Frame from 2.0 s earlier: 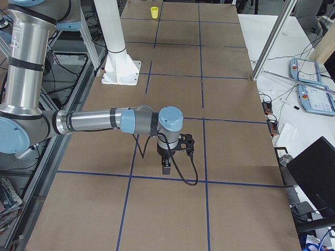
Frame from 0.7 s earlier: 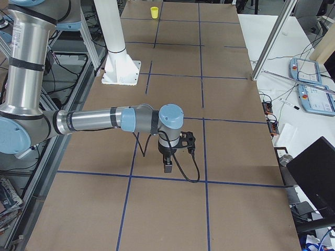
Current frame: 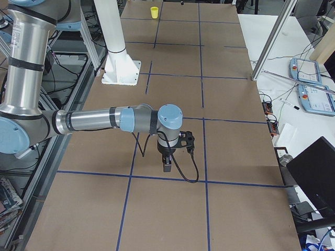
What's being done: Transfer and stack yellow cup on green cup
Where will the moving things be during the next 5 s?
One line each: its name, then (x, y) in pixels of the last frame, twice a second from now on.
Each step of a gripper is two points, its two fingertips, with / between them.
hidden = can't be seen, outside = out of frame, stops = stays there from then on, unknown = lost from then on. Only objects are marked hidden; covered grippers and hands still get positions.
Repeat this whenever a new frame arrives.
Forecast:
robot's left gripper: outside/(184, 3) (178, 7)/(180, 13) (171, 9)/(176, 15) (163, 12)/(171, 16) (157, 14)/(165, 14) (154, 14)/(162, 14) (152, 13)/(160, 14) (151, 12)/(159, 13) (152, 10)/(159, 11) stops

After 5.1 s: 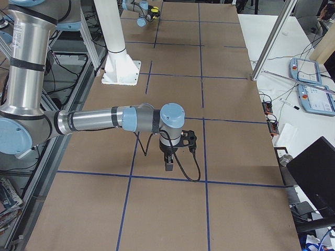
yellow cup: (154, 13) (154, 13) (155, 12) (158, 7) (162, 3) (172, 2) (188, 3) (198, 8) (204, 16) (209, 25) (212, 29)
robot's left gripper: (153, 9)/(160, 11) (153, 9)/(160, 11) (154, 8)/(160, 10) (156, 3)/(161, 5) outside/(168, 1) outside outside/(194, 1) (201, 4)/(203, 9) (213, 12)/(213, 18) (220, 21)/(218, 26) (217, 32)/(214, 38)
robot's right gripper: (167, 151)/(168, 168) (167, 151)/(168, 168) (167, 150)/(168, 168) (167, 150)/(168, 168) (166, 151)/(168, 168) (166, 151)/(167, 169) (166, 151)/(167, 169) (166, 151)/(167, 169) (166, 151)/(167, 168) (174, 143)/(175, 160) (193, 119)/(193, 135)

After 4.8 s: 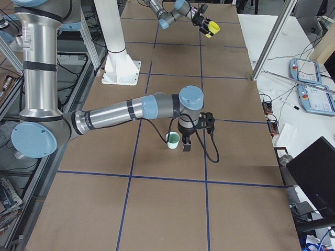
yellow cup: (212, 29) hidden hidden hidden (204, 59) stops
robot's left gripper: (217, 28)/(215, 34) (217, 36)/(216, 41) (215, 47)/(215, 53) (209, 55)/(209, 60) stops
robot's right gripper: (185, 131)/(186, 148) (198, 106)/(199, 121) (208, 76)/(207, 90) (220, 54)/(219, 65) (219, 43)/(218, 52) (210, 49)/(210, 55) (205, 54)/(206, 60) (204, 54)/(205, 60) (205, 57)/(206, 62) stops

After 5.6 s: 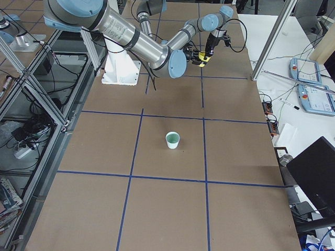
yellow cup: (204, 59) (204, 58) (204, 57) (204, 57) (213, 42) (220, 41) (222, 53) (211, 71) (200, 89) (188, 109) (176, 128)
robot's left gripper: (207, 56)/(207, 62) (208, 56)/(208, 62) (207, 54)/(206, 62) (207, 53)/(206, 62) (206, 54)/(206, 62) (207, 52)/(206, 62) (218, 40)/(216, 49) (221, 32)/(218, 39) (214, 26)/(212, 32) (209, 25)/(206, 30) (205, 25)/(203, 30)
robot's right gripper: (204, 58)/(205, 61) (204, 59)/(204, 59) (204, 59)/(204, 59) (205, 58)/(205, 58) (213, 45)/(213, 45) (224, 38)/(224, 38) (225, 55)/(225, 55) (217, 73)/(217, 73) (208, 90)/(208, 90) (189, 114)/(189, 114) (179, 131)/(180, 131)

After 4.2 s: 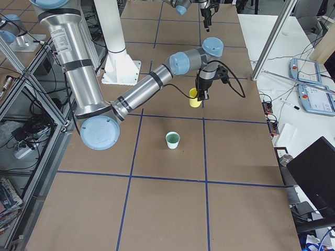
yellow cup: (195, 98) (181, 120) (175, 129) (174, 131) (172, 133) (172, 135) (173, 137) (173, 138) hidden hidden hidden
robot's left gripper: (212, 24)/(209, 30) (206, 25)/(204, 30) (205, 24)/(203, 30) (205, 24)/(203, 30) (205, 24)/(203, 30) (205, 24)/(203, 30) (205, 24)/(203, 30) (204, 23)/(201, 28) (203, 8)/(199, 13) outside outside
robot's right gripper: (199, 100)/(199, 101) (183, 124)/(183, 125) (177, 133)/(178, 133) (175, 135)/(175, 135) (175, 135)/(175, 135) (177, 135)/(177, 135) (177, 132)/(180, 138) (176, 130)/(180, 144) (169, 144)/(171, 161) (164, 149)/(164, 166) (164, 149)/(164, 167)

